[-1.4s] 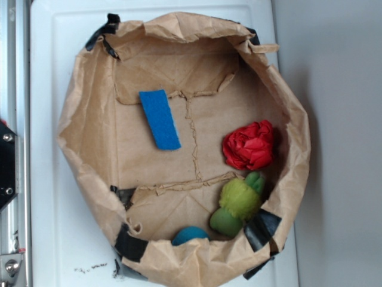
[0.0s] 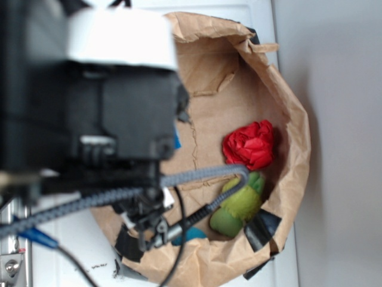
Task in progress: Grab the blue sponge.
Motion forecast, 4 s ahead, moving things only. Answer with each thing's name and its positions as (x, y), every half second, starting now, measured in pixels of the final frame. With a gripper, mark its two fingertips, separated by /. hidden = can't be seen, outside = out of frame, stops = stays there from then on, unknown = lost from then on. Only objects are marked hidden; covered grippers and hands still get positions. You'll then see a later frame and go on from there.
blue sponge: (160, 120) hidden hidden hidden hidden (160, 121) (160, 121) (170, 117) (171, 115)
black robot gripper: (158, 194)/(122, 141) (173, 173)/(134, 129) (188, 152)/(146, 118) (201, 138)/(157, 111) (209, 154)/(167, 124) (185, 138)/(138, 105) (175, 142)/(131, 110) (182, 143)/(154, 124) (183, 144)/(165, 135)

